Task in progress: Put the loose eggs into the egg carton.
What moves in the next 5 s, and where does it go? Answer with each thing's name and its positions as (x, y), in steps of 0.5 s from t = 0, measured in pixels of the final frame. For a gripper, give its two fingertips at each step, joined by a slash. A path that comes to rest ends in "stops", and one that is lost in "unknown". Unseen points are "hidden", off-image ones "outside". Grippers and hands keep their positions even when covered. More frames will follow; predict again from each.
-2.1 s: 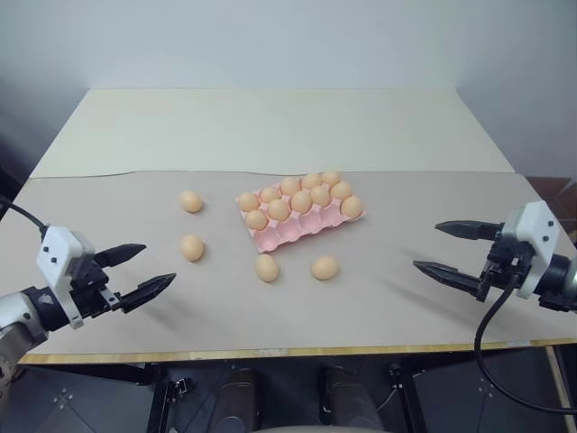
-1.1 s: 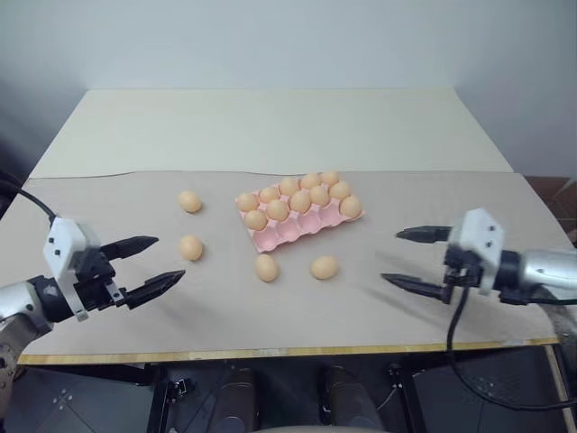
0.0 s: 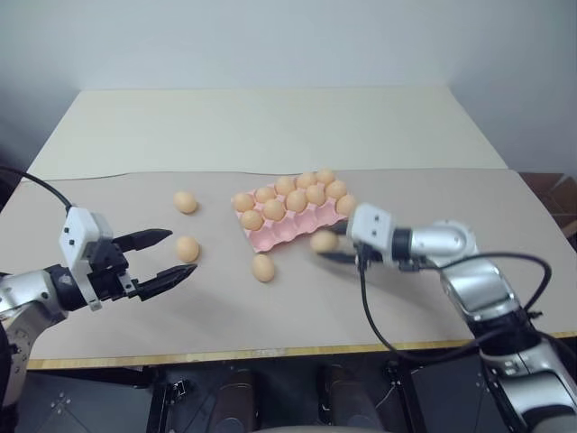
light brown egg: (324, 242) (320, 214) (323, 213) (325, 212) (325, 212) (327, 212) (326, 212) (325, 212) hidden (328, 211) (329, 211)
light brown egg: (263, 268) (261, 268) (261, 268) (261, 268) (261, 268) (266, 261) (272, 250) (277, 238) (307, 211) (307, 218) (307, 218)
left gripper: (173, 232)/(197, 265) (173, 233)/(197, 265) (171, 235)/(196, 267) (169, 236)/(195, 267) (169, 233)/(194, 265) (167, 234)/(193, 267) (167, 237)/(192, 269) (167, 239)/(192, 272) (167, 238)/(193, 270) (165, 240)/(191, 272) (157, 240)/(184, 271)
right gripper: (327, 229)/(316, 253) (349, 211)/(337, 240) (384, 221)/(368, 256) (398, 229)/(381, 268) (331, 222)/(314, 263) (291, 229)/(278, 265) (285, 231)/(274, 258) (279, 233)/(269, 252) (311, 195)/(298, 216) (333, 179)/(312, 216) (413, 219)/(391, 258)

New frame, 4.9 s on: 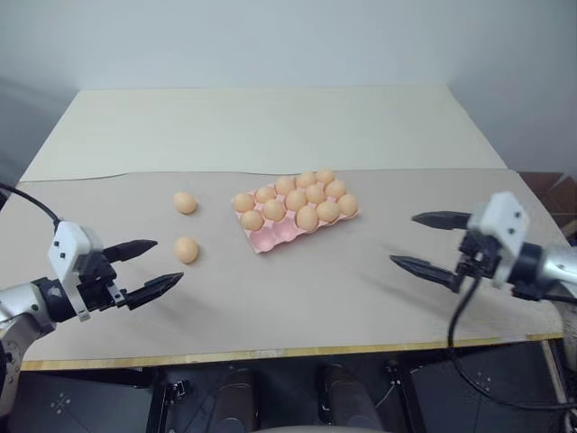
light brown egg: (186, 250) (189, 248) (190, 247) (190, 246) (235, 232) (280, 218) (289, 224) stops
left gripper: (158, 242)/(184, 273) (155, 233)/(185, 260) (164, 234)/(197, 249) (175, 241)/(206, 251) (223, 227)/(248, 239) (272, 212)/(290, 227) (270, 195)/(290, 221) (211, 202)/(236, 229) (163, 227)/(194, 254) (165, 195)/(200, 208) (172, 188)/(206, 192)

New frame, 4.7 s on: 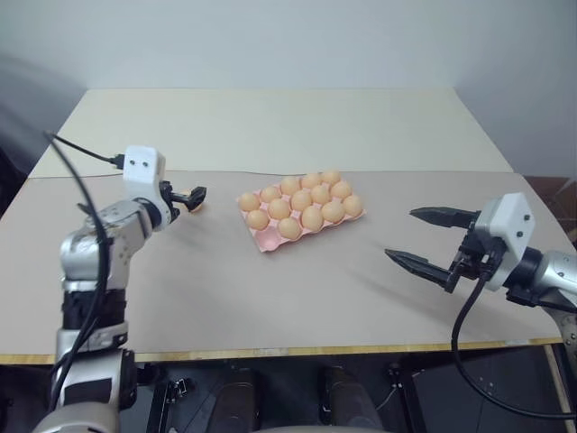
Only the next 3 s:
light brown egg: (190, 201) (191, 201) (192, 201) (234, 216) (267, 235) stops
left gripper: (169, 183)/(206, 189) (174, 191)/(207, 195) (180, 198)/(208, 201) (227, 207)/(252, 221) (261, 215)/(281, 238) (221, 205)/(248, 232) (164, 239)/(194, 265)
right gripper: (409, 212)/(384, 250) (415, 214)/(388, 251) (421, 216)/(392, 253) (422, 215)/(393, 252) (422, 215)/(392, 252) (420, 215)/(391, 252) (408, 217)/(384, 253)

